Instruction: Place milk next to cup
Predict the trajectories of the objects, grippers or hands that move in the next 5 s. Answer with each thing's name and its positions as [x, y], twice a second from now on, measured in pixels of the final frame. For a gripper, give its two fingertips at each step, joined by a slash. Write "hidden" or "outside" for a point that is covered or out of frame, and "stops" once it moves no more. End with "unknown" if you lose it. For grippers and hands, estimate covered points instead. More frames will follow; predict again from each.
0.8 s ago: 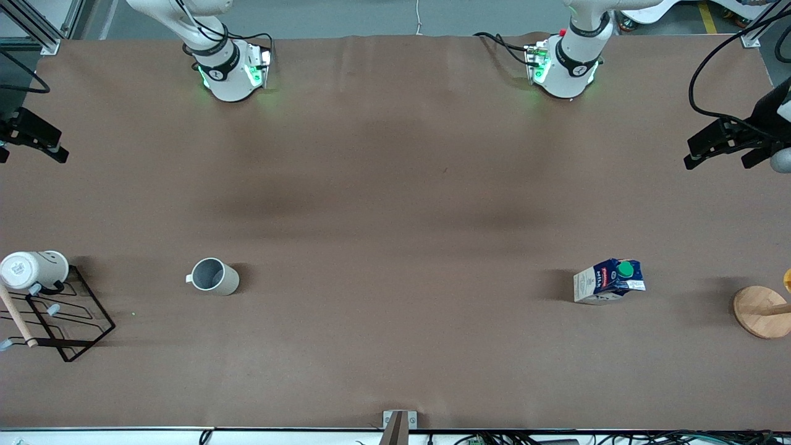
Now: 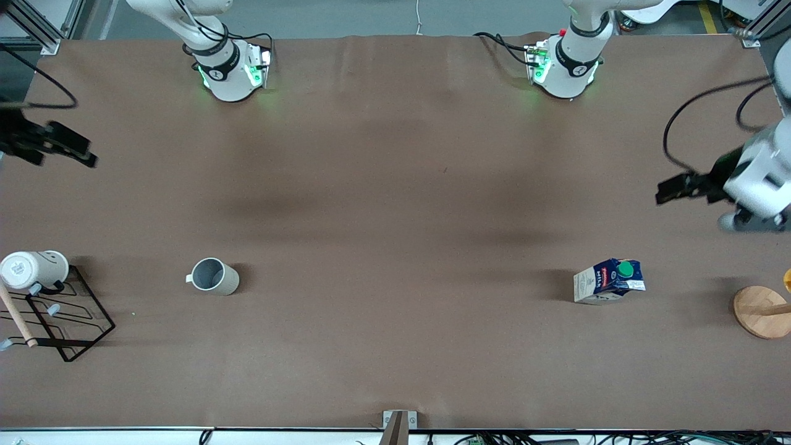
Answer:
grey mug: [214, 276] [214, 276] [214, 276] [215, 275] [220, 274] [284, 260] [354, 238] [363, 241] [371, 244] stops
blue and white milk carton: [608, 281] [608, 281] [608, 281] [608, 281] [607, 282] [613, 283] [612, 284] [573, 266] [533, 249] [493, 228] [452, 206]
robot's left gripper: [659, 200]/[706, 199] [623, 260]/[664, 259] [609, 276]/[648, 276] [605, 280]/[643, 280] [606, 282]/[636, 282] [612, 284]/[629, 284] [617, 286]/[636, 286] [597, 275]/[616, 275] [537, 251]/[556, 250] [490, 222]/[509, 221] [457, 199]/[477, 198]
robot's right gripper: [44, 161]/[93, 163] [165, 222]/[204, 220] [205, 259]/[239, 259] [219, 268]/[241, 268] [229, 275]/[231, 275] [295, 260]/[297, 260] [372, 231]/[374, 231] [383, 240]/[385, 240] [381, 242]/[388, 240] [372, 243]/[402, 239] [343, 236]/[381, 237]

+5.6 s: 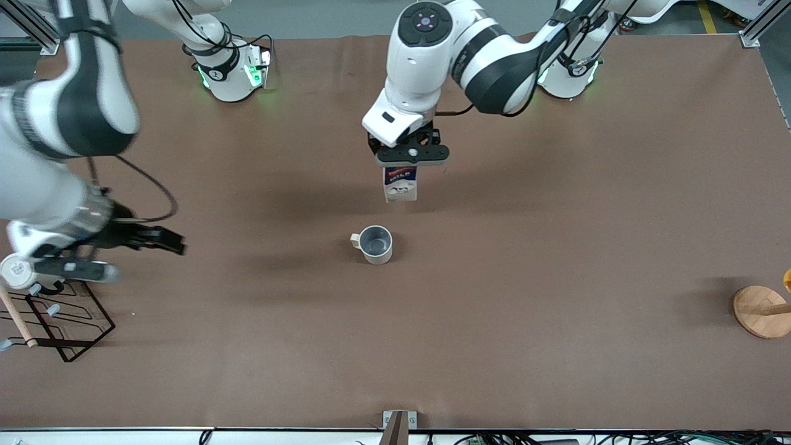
blue and white milk carton: [399, 177] [385, 185] [379, 191] [378, 196] [378, 200] stops
robot's left gripper: [389, 162]/[408, 161] [369, 170]/[388, 170] [366, 178]/[384, 179] [367, 185]/[384, 186] [368, 191]/[385, 192] [365, 192]/[383, 194] [362, 192]/[386, 193] [347, 187]/[384, 187] [375, 205]/[415, 197] [473, 249]/[511, 229] [568, 237]/[613, 224]
robot's right gripper: [140, 246]/[180, 250] [40, 206]/[87, 206] [17, 189]/[67, 190] [7, 170]/[60, 168] outside/[54, 139] [9, 142]/[64, 138] [13, 140]/[68, 137] [10, 140]/[64, 138] stops

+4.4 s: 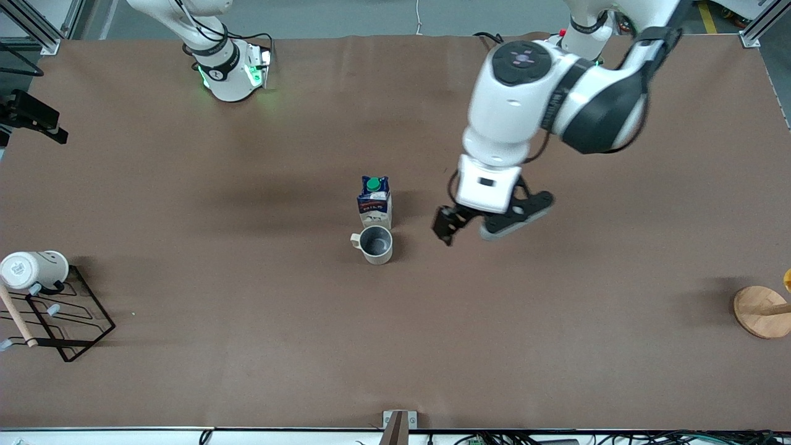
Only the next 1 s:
robot's left gripper: [446, 242]/[484, 224] [537, 247]/[578, 230] [638, 200]/[687, 194]

